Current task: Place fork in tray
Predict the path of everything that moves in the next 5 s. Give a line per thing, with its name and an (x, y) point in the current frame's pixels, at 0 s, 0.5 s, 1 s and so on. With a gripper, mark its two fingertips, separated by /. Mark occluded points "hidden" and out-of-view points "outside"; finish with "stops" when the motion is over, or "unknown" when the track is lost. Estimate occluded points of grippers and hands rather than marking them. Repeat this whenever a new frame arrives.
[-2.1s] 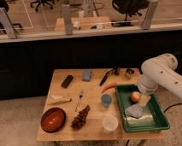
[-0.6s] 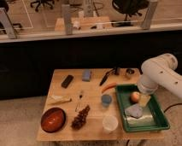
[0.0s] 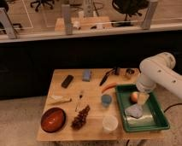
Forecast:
robot's right gripper: (139, 105)/(133, 85) (131, 100)/(118, 82) (116, 98)/(99, 85) (113, 98)/(96, 86) (110, 94)/(92, 85) (102, 85)/(84, 83) (101, 85)/(83, 83) (98, 86)/(81, 84) (96, 86)/(79, 84) stops

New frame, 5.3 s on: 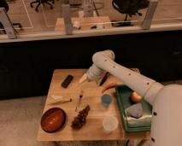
robot's right gripper: (96, 86)/(79, 85) (94, 86)/(78, 83) (94, 85)/(77, 83) (92, 84)/(76, 82) (92, 84)/(75, 82) (91, 84)/(75, 82) (91, 84)/(74, 83) (92, 84)/(74, 84) (92, 85)/(74, 85) stops

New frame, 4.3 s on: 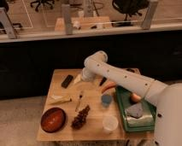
robot's right gripper: (91, 85)/(74, 85) (91, 85)/(73, 85) (91, 85)/(73, 85) (91, 85)/(73, 85) (91, 85)/(73, 85) (90, 84)/(72, 85) (91, 85)/(73, 86) (91, 87)/(74, 88) (91, 89)/(74, 90) (90, 90)/(73, 91) (90, 92)/(74, 94)

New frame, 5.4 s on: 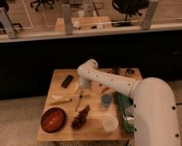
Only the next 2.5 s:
robot's right gripper: (90, 92)/(74, 94) (91, 96)/(74, 96) (91, 96)/(74, 96) (90, 97)/(73, 98) (89, 99)/(74, 99) (84, 99)/(78, 100)

